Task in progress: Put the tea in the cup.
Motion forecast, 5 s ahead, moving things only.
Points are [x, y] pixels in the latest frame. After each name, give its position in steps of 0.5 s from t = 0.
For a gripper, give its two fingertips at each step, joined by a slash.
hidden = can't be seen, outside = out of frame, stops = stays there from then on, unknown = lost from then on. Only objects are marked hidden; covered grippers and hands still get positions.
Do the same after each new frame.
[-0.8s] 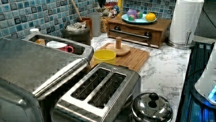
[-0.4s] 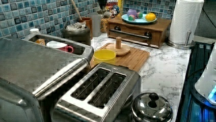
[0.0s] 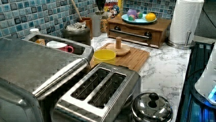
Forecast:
tea bag: [103, 15] [101, 22] [106, 35] [105, 41] [103, 44] [105, 50] hidden hidden hidden hidden hidden
black robot gripper: [101, 11]/[103, 10] [100, 19]/[102, 18] [104, 32]/[107, 31] [104, 38]/[106, 37] [102, 41]/[105, 40] [103, 47]/[106, 45] [99, 49]/[110, 43] [98, 49]/[113, 42] [98, 49]/[113, 42] [98, 48]/[113, 41] [96, 48]/[112, 41]

